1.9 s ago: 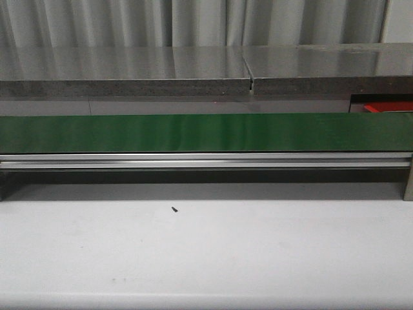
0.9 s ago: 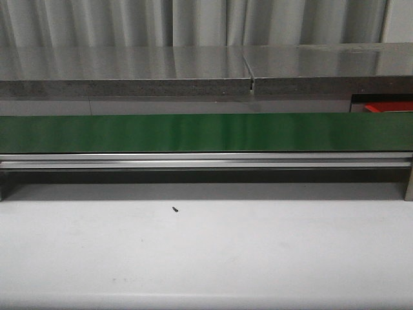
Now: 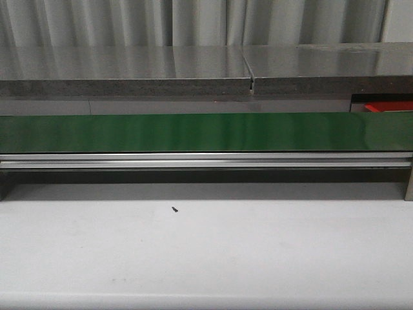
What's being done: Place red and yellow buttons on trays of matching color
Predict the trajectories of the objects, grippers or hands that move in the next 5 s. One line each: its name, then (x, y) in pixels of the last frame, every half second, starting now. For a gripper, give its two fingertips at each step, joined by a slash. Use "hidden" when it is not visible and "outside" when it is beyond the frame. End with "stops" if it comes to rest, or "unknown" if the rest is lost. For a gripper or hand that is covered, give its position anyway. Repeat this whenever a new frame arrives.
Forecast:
red push button: hidden hidden hidden hidden hidden hidden hidden hidden (2, 112) (21, 111) (40, 110)

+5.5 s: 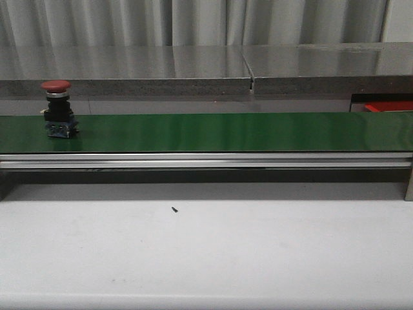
red push button: (59, 110) (85, 109) (112, 109) (138, 108) (160, 108) (183, 108) (208, 108) (232, 108) (256, 108) (281, 108) (306, 108)
yellow push button: hidden hidden hidden hidden hidden hidden (1, 120) (10, 110) (30, 110) (53, 110) (78, 110)

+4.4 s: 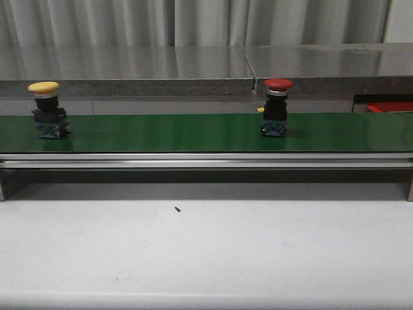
red push button: (276, 108) (301, 108) (327, 107) (353, 100) (385, 67) hidden hidden hidden hidden hidden hidden
yellow push button: (48, 110) (73, 110) (97, 110) (121, 110) (145, 109) (168, 109) (191, 109) (216, 108) (240, 108) (264, 108) (285, 108)
robot's right gripper: outside outside (363, 65)/(400, 70) (336, 92)/(367, 93) (366, 55)/(384, 57) outside outside outside outside outside outside

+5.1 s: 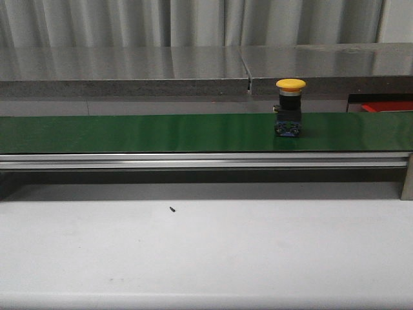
yellow push button: (289, 108) (314, 108) (342, 107) (367, 107) (392, 107) (405, 108) hidden hidden hidden hidden hidden
robot's right gripper: outside outside outside (393, 78)/outside (380, 103)/(412, 100) (390, 102)/(409, 102) outside stops

